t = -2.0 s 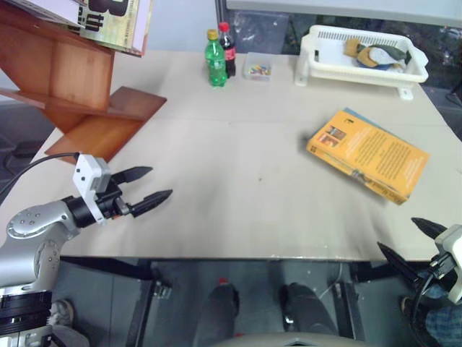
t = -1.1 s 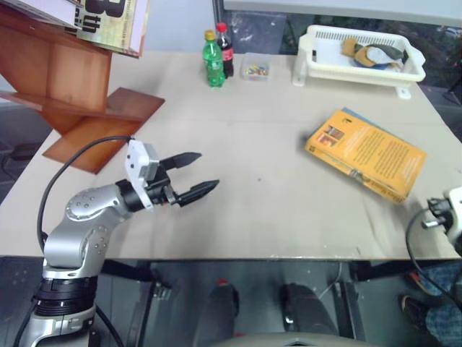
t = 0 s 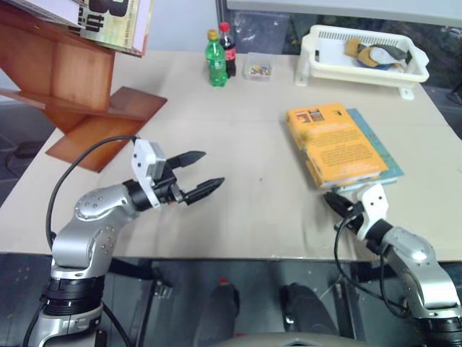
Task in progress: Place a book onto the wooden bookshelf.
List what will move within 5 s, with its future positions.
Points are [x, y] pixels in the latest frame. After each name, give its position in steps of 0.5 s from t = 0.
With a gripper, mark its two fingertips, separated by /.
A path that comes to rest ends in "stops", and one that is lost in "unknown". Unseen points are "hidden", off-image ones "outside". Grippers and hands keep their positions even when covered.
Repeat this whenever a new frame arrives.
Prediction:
orange book: [334, 145] [334, 145] [334, 145] [328, 144] [310, 140] [307, 139] [284, 138] [266, 138] [261, 138] [263, 138] [257, 140]
teal book: [346, 147] [346, 147] [346, 147] [340, 147] [326, 148] [322, 147] [301, 148] [284, 150] [279, 150] stops
left gripper: [206, 153]/[224, 179] [214, 155]/[232, 178] [214, 155]/[233, 178] [208, 159]/[229, 180] [207, 159]/[228, 181] [206, 160]/[227, 181] [200, 158]/[220, 172] [193, 153]/[211, 158] [230, 155]/[238, 140] [238, 155]/[246, 145] [232, 158]/[238, 149]
right gripper: [328, 192]/[323, 195] [385, 163]/[380, 167] [415, 140]/[411, 144] [380, 148]/[378, 152] [364, 152]/[362, 157] [357, 143]/[355, 148] [343, 147]/[337, 153] [336, 152]/[326, 160] [330, 158]/[303, 192] [344, 162]/[312, 192] [339, 160]/[307, 192]

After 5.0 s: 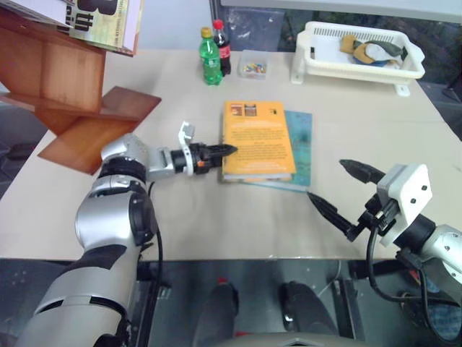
orange book: [257, 140] [271, 151] [271, 151] [271, 151] [263, 150] [234, 97] [197, 65] [134, 99] [115, 85] [92, 88] [64, 92]
left gripper: [232, 158]/[238, 149] [246, 175]/[253, 158] [245, 167]/[252, 146] [250, 166]/[256, 149] [240, 157]/[246, 148] [203, 110]/[214, 114] [155, 76]/[169, 90] [100, 85]/[110, 100] [78, 73]/[85, 94] [55, 75]/[62, 96] [19, 82]/[29, 101]
right gripper: [339, 160]/[307, 192] [334, 160]/[304, 192] [328, 177]/[300, 213] [344, 188]/[314, 223] [347, 182]/[315, 218] [328, 170]/[301, 208] [312, 163]/[289, 201] [303, 159]/[283, 199] [302, 162]/[282, 202] [300, 161]/[280, 200] [298, 159]/[279, 198]

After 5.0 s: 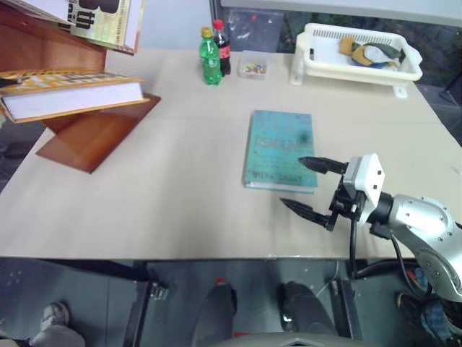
orange book: [64, 92] [66, 80] [72, 82] [53, 98] [49, 95] [51, 99] [58, 98] [66, 95] [53, 93] stops
left gripper: [19, 82]/[29, 101] [23, 71]/[36, 90] [35, 73]/[48, 93] [14, 81]/[25, 103] outside [25, 90]/[35, 94] [94, 72]/[98, 77] [97, 98]/[102, 100] [91, 77]/[96, 81] [126, 106]/[131, 109] [162, 134]/[165, 137]
right gripper: [298, 159]/[279, 198] [298, 160]/[279, 199] [300, 164]/[279, 202] [300, 164]/[279, 202] [299, 160]/[279, 200] [297, 156]/[280, 195] [297, 155]/[282, 196] [302, 157]/[285, 195] [302, 153]/[284, 192] [298, 129]/[276, 170] [294, 106]/[268, 148]

